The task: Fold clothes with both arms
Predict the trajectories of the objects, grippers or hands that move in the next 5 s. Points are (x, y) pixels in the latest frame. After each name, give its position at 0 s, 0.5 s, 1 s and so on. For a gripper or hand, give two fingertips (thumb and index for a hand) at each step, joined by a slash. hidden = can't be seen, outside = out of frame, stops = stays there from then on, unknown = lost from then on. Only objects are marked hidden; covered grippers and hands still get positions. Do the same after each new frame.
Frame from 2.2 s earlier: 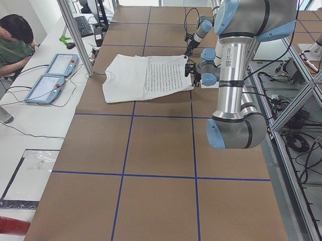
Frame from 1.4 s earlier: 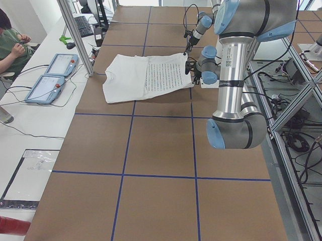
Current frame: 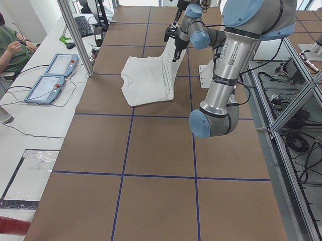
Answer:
white printed T-shirt: (151, 76) (147, 79) (146, 80) (145, 80) stops
hand on the left: (19, 42)/(21, 44) (19, 44)/(21, 45) (14, 40)/(17, 42) (10, 36)/(13, 38) (7, 34)/(10, 36) (11, 37)/(14, 38) (16, 40)/(19, 41) (20, 42)/(23, 44) (23, 43)/(26, 45) (25, 43)/(28, 45) (26, 43)/(29, 45)
hand on the right: (34, 46)/(37, 49) (34, 43)/(34, 47) (32, 43)/(32, 47) (29, 43)/(30, 47) (27, 43)/(29, 46) (27, 43)/(29, 47) (26, 43)/(28, 47) (26, 43)/(28, 47) (25, 43)/(27, 46) (24, 43)/(26, 45) (22, 41)/(25, 44)
robot's left gripper: (173, 62)/(173, 62) (148, 67)/(148, 67) (133, 80)/(133, 79) (129, 92)/(129, 91) (129, 98)/(130, 98) (134, 96)/(137, 91) (155, 99)/(158, 89) (165, 100)/(167, 91) (167, 100)/(168, 94) (167, 99)/(167, 95) (165, 99)/(165, 99)
robot's right gripper: (174, 26)/(174, 26) (156, 29)/(156, 29) (140, 39)/(140, 39) (131, 52)/(131, 52) (132, 56)/(133, 55) (132, 56)/(134, 51) (134, 54)/(137, 47) stops

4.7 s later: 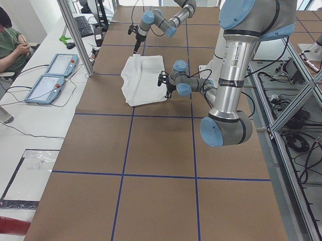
white printed T-shirt: (144, 80) (143, 83) (137, 87) (130, 93) (126, 96) (126, 98) (126, 98) (126, 98) (126, 98) (126, 98) (133, 90)
hand on the left: (26, 44)/(29, 46) (26, 43)/(29, 45) (26, 44)/(29, 46) (27, 44)/(30, 46) (29, 44)/(32, 46) (32, 44)/(35, 45) stops
hand on the right: (24, 43)/(26, 45) (22, 40)/(24, 43) (23, 41)/(25, 44) (24, 41)/(26, 44) (26, 42)/(29, 45) (30, 44)/(33, 46) stops
robot's left gripper: (166, 98)/(166, 97) (161, 101)/(162, 101) (132, 112)/(132, 112) (102, 112)/(102, 111) (98, 107)/(102, 103) (102, 106)/(110, 98) (104, 106)/(111, 98) stops
robot's right gripper: (135, 54)/(137, 47) (135, 54)/(137, 48) (135, 55)/(138, 48) (136, 56)/(139, 49) (138, 59)/(140, 53) (132, 70)/(137, 65) (131, 77)/(134, 73) (132, 79)/(135, 75) (133, 79)/(135, 76) (134, 78)/(134, 78) (137, 73)/(137, 73)

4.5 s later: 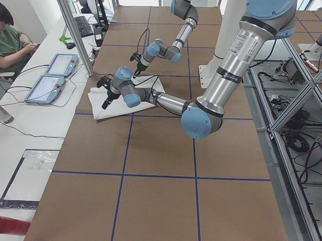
white printed T-shirt: (126, 98) (133, 89) (141, 81) (146, 75) stops
robot's right gripper: (134, 78)/(134, 78) (138, 73)/(138, 72) (152, 61)/(152, 61) (157, 57)/(157, 57) (157, 58)/(158, 55) (153, 65)/(155, 57) (153, 71)/(155, 63) (156, 72)/(157, 63) (156, 68)/(156, 58) (160, 56)/(159, 46) (161, 55)/(160, 45)

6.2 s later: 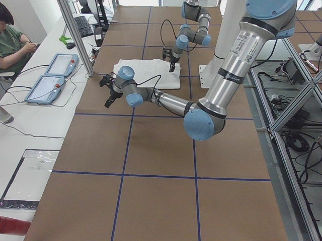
robot's left gripper: (107, 107)/(115, 98) (107, 107)/(115, 98) (107, 107)/(115, 98) (109, 105)/(117, 96) (125, 96)/(131, 86) (151, 85)/(154, 73) (168, 86)/(168, 75) (175, 89)/(174, 79) (175, 91)/(174, 80) stops
robot's right gripper: (170, 72)/(170, 63) (172, 71)/(172, 61) (175, 61)/(175, 52) (178, 55)/(177, 45) (175, 52)/(174, 45) (174, 47)/(175, 43) stops

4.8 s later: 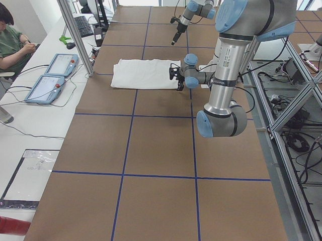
hand on the left: (32, 44)/(36, 45) (32, 44)/(36, 45) (32, 44)/(36, 45) (32, 44)/(36, 45) (32, 44)/(35, 46) (32, 45)/(35, 46) (32, 46)/(35, 47) (31, 47)/(35, 48) (29, 46)/(32, 47) (25, 43)/(28, 45) (22, 41)/(25, 44)
hand on the right: (30, 43)/(33, 45) (30, 43)/(33, 45) (30, 43)/(33, 45) (30, 43)/(33, 45) (30, 43)/(33, 46) (30, 43)/(33, 46) (30, 43)/(33, 46) (31, 44)/(33, 47) (28, 41)/(29, 44) (24, 36)/(22, 38) (21, 33)/(19, 35)
robot's left gripper: (177, 90)/(177, 81) (177, 90)/(177, 81) (177, 88)/(176, 82) (176, 87)/(176, 83) (176, 84)/(176, 84) stops
robot's right gripper: (172, 46)/(175, 43) (172, 46)/(175, 43) (172, 46)/(175, 43) (172, 46)/(175, 43) (174, 50)/(178, 47) (175, 62)/(181, 59) (176, 65)/(182, 63) (175, 66)/(181, 64) (175, 67)/(181, 64) (175, 67)/(179, 65) (175, 67)/(177, 66)

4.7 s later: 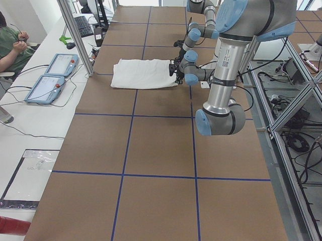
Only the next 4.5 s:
white printed T-shirt: (146, 74) (147, 73) (149, 72) (158, 72) (162, 73) (161, 74) (158, 76) stops
hand on the left: (23, 42)/(27, 44) (22, 41)/(25, 43) (20, 40)/(23, 43) (20, 40)/(23, 42) (19, 39)/(22, 41) (18, 38)/(21, 39) (13, 33)/(17, 35) (11, 30)/(14, 31) stops
hand on the right: (22, 34)/(20, 37) (21, 32)/(19, 35) (21, 31)/(19, 33) (30, 38)/(32, 41) (35, 43)/(40, 46) (32, 42)/(35, 44) (21, 36)/(21, 36) (15, 32)/(13, 31) stops
robot's left gripper: (176, 82)/(176, 82) (176, 82)/(176, 82) (180, 72)/(180, 72) (189, 58)/(189, 57) (178, 61)/(178, 61) (158, 69)/(158, 68) (146, 78)/(146, 78) (142, 81)/(142, 81) (136, 83)/(139, 76) (132, 86)/(137, 77)
robot's right gripper: (174, 67)/(179, 65) (175, 66)/(176, 66) (179, 56)/(179, 55) (185, 43)/(185, 43) (177, 44)/(178, 44) (161, 49)/(161, 49) (151, 58)/(151, 58) (149, 63)/(149, 63) (146, 64)/(149, 61) (148, 71)/(153, 66)

